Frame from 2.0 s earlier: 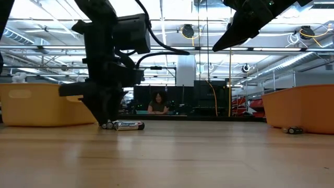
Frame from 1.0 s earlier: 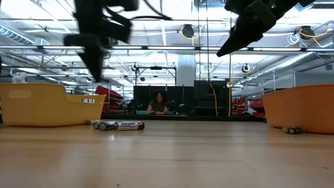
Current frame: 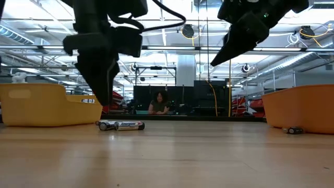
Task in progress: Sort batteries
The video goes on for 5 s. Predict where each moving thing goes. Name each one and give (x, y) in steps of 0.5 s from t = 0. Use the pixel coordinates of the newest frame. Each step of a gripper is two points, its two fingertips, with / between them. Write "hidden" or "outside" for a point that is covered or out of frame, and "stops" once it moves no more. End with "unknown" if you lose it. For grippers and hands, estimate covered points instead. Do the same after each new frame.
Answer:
Energizer AA battery: (130, 126) (130, 126) (130, 126) (131, 126) (131, 126) (135, 127) stops
Energizer AA battery: (109, 126) (109, 126) (109, 126) (108, 126) (105, 126) (97, 125) stops
small silver battery: (102, 123) (97, 123) stops
small silver battery: (106, 125) (105, 125) (106, 125) (105, 125) (102, 125) (90, 125) (85, 125) (86, 125) stops
robot's left gripper: (110, 104)/(106, 105) (107, 114)/(106, 116) (128, 116)/(126, 121) (131, 128)/(125, 134) (129, 133)/(128, 133) (131, 96)/(130, 96) (69, 70)/(67, 71) (110, 72)/(109, 70) (93, 113)/(94, 115) (94, 115)/(96, 119) (93, 120)/(94, 122)
robot's right gripper: (213, 63)/(211, 64) (206, 57)/(205, 58) (208, 62)/(208, 63) stops

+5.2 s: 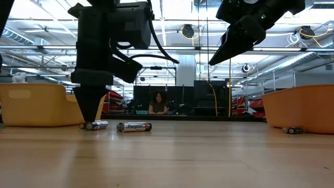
Energizer AA battery: (97, 125) (102, 126) (108, 127) (111, 127) (111, 127) (111, 127) (111, 127) (111, 127) (111, 127) (111, 127) (106, 120)
small silver battery: (87, 125) (93, 113) (100, 100) (103, 92) hidden hidden hidden hidden hidden hidden hidden
robot's left gripper: (90, 124)/(91, 127) (90, 128)/(88, 132) (96, 127)/(95, 128) (82, 76)/(82, 77) (90, 73)/(88, 77) (116, 91)/(116, 87) (122, 101)/(116, 101) (118, 122)/(106, 131) (117, 129)/(101, 136) (115, 135)/(105, 139) (113, 125)/(103, 128)

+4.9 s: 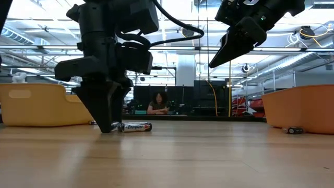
Energizer AA battery: (112, 126) (84, 92) hidden hidden hidden hidden hidden hidden hidden hidden hidden
robot's left gripper: (115, 130)/(105, 135) (92, 87)/(83, 90) (72, 73)/(65, 83) (82, 75)/(77, 85) (123, 87)/(127, 83) (140, 102)/(138, 98) (137, 117)/(121, 124) (136, 117)/(105, 130) (140, 118)/(110, 129) (139, 120)/(110, 128) (140, 121)/(110, 127)
robot's right gripper: (211, 66)/(209, 66) (211, 66)/(210, 67) (212, 67)/(211, 67) (212, 67)/(211, 67) (212, 67)/(211, 67) (212, 67)/(211, 68) (212, 67)/(211, 67) (212, 67)/(210, 67) (224, 74)/(221, 74) (221, 70)/(219, 71) (220, 65)/(218, 68)

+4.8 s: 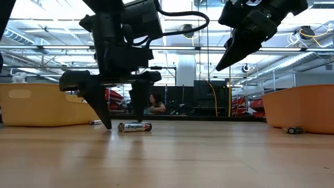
silver and black battery: (131, 126) (131, 126) (131, 126) (131, 126) (125, 112) (118, 97) (114, 87) hidden hidden hidden hidden
robot's left gripper: (140, 121)/(111, 128) (146, 116)/(115, 122) (148, 129)/(116, 133) (142, 130)/(119, 133) (144, 126)/(122, 129) (144, 116)/(124, 121) (96, 83)/(81, 81) (88, 80)/(72, 87) (107, 84)/(95, 89) (121, 98)/(101, 103) (126, 115)/(99, 119)
robot's right gripper: (219, 67)/(216, 69) (219, 63)/(217, 66) (219, 62)/(216, 65) (220, 60)/(217, 63) (221, 59)/(217, 62) (221, 59)/(217, 62) (222, 61)/(218, 63) (220, 59)/(217, 62) stops

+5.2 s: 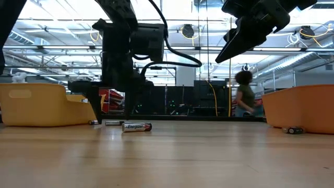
robot's left gripper: (126, 119)/(100, 123) (127, 122)/(104, 124) (128, 124)/(104, 126) (124, 131)/(100, 132) (122, 130)/(99, 132) (118, 130)/(97, 131) (119, 130)/(96, 131) (122, 131)/(99, 131) (120, 131)/(104, 131) (120, 131)/(104, 131) (116, 128)/(100, 129)

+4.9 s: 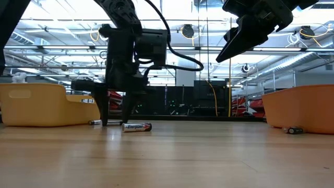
Energizer AA battery: (137, 127) (137, 127) (137, 127) (137, 127) (137, 127) (137, 127) (137, 127) (137, 127) (138, 127) (143, 127) (150, 127)
small silver battery: (114, 123) (97, 99) (70, 92) hidden hidden hidden hidden hidden hidden hidden hidden
robot's left gripper: (117, 130)/(101, 131) (104, 101)/(90, 101) (72, 92)/(61, 94) (74, 90)/(53, 96) (110, 86)/(99, 88) (141, 91)/(131, 86) (142, 114)/(136, 115) (151, 111)/(126, 117) (156, 117)/(125, 126) (154, 125)/(120, 135) (152, 125)/(125, 135)
robot's right gripper: (220, 57)/(216, 60) (220, 56)/(216, 59) (221, 57)/(217, 61) (224, 58)/(220, 61) (222, 55)/(218, 59) (234, 71)/(230, 72) (234, 71)/(230, 72) (231, 68)/(228, 70) (232, 68)/(229, 69) (232, 67)/(228, 69) (230, 65)/(226, 67)

